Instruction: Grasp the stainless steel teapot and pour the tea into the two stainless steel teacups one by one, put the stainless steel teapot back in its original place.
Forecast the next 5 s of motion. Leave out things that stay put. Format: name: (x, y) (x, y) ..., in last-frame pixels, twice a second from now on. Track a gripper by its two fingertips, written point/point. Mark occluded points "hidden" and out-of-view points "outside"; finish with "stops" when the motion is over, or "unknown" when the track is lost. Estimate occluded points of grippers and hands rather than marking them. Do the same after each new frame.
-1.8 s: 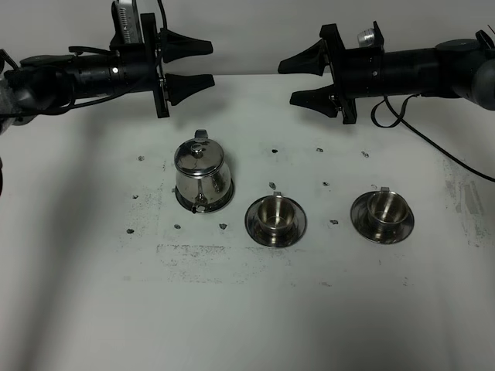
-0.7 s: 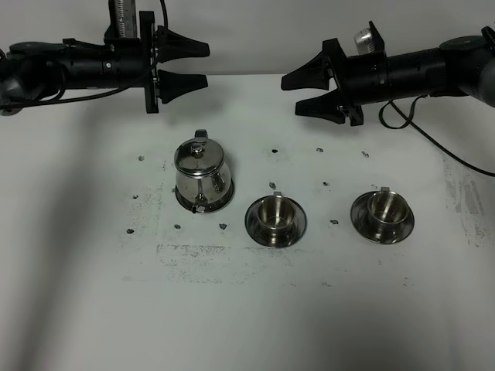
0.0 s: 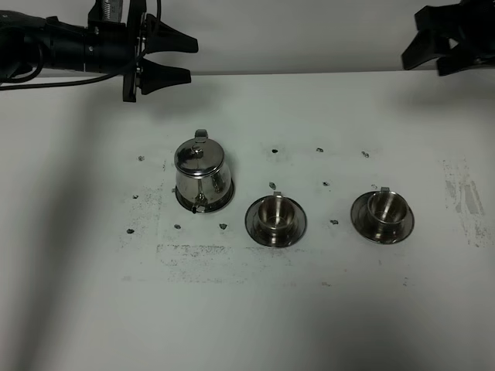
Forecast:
left gripper: (198, 46)/(191, 77) (198, 48)/(190, 78) (197, 48)/(190, 77) (197, 49)/(190, 79) (197, 54)/(189, 82) (197, 55)/(188, 83) (197, 55)/(188, 83) (197, 56)/(188, 83) (197, 57)/(188, 84) (194, 59)/(182, 84) (140, 50)/(109, 53)

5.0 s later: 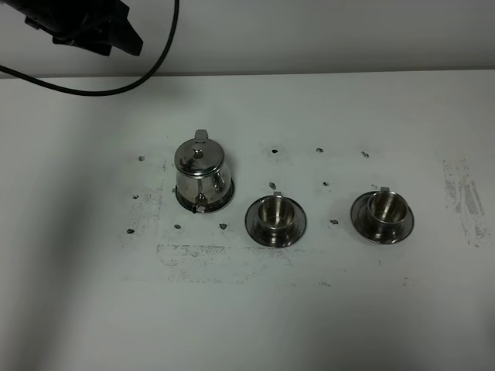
left gripper: (141, 49)/(109, 52) (137, 61)/(111, 67) (134, 72)/(113, 82) (151, 87)/(135, 98) (195, 107)/(182, 116) (207, 122)/(196, 130) (205, 132)/(194, 140) (207, 120)/(196, 129) (213, 121)/(202, 131) (211, 129)/(199, 137) (203, 134)/(192, 140)

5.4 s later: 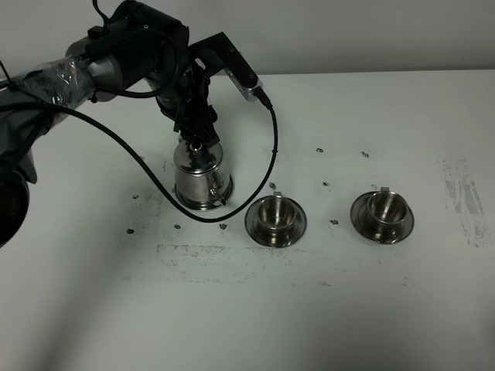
stainless steel teapot: (201, 171) (199, 169) (199, 169) (198, 169) (198, 169) (198, 169) (198, 169) (197, 169) (195, 171) (194, 176) (193, 179)
left gripper: (196, 134)/(186, 139) (188, 134)/(180, 140) (175, 127)/(165, 134) (158, 117)/(147, 127) (163, 116)/(153, 127) (181, 122)/(172, 132) (182, 128)/(174, 138) (176, 138)/(169, 146) (170, 152)/(165, 160) (162, 167)/(165, 175) (145, 174)/(152, 183)

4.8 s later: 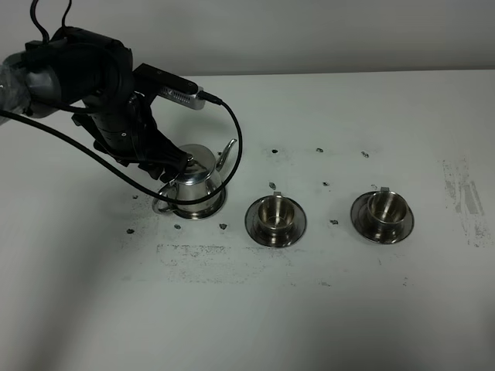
left gripper: (157, 175)/(166, 181) (132, 175)/(136, 186) (110, 207)/(123, 212) (117, 206)/(128, 215) (132, 200)/(140, 214) (151, 198)/(161, 210) (156, 197)/(169, 208) (159, 197)/(174, 207) stops

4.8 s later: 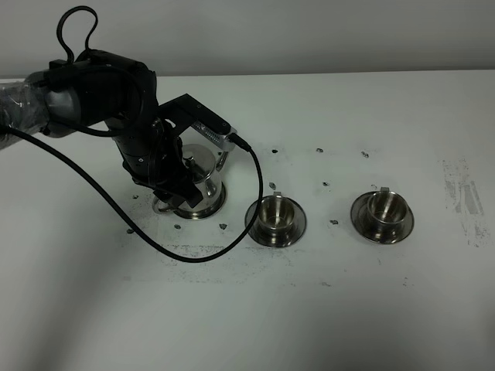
stainless steel teapot: (193, 179) (193, 179) (194, 179) (190, 173) (192, 143) (220, 133) (248, 124) (276, 114) (305, 111) (321, 111) (334, 129)
left gripper: (160, 198)/(176, 207) (161, 197)/(173, 205) (165, 199)/(170, 203) (161, 193)/(166, 197) (159, 162)/(165, 166) (186, 145)/(190, 150) (214, 128)/(215, 134) (241, 111)/(240, 117) (270, 103)/(268, 110) (287, 100)/(284, 106) (301, 114)/(298, 120)

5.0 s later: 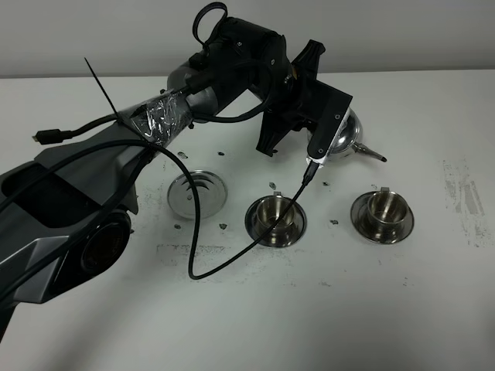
stainless steel teapot: (335, 131) (339, 136) (343, 141) (345, 146) (345, 146) (348, 142) (349, 141) (351, 141) stops
left gripper: (302, 115)/(299, 121) (308, 119)/(304, 125) (313, 123)/(309, 129) (317, 127)/(312, 132) (320, 126)/(315, 130) (324, 121)/(319, 126) (327, 120)/(321, 124) (330, 120)/(324, 125) (331, 119)/(326, 124) stops

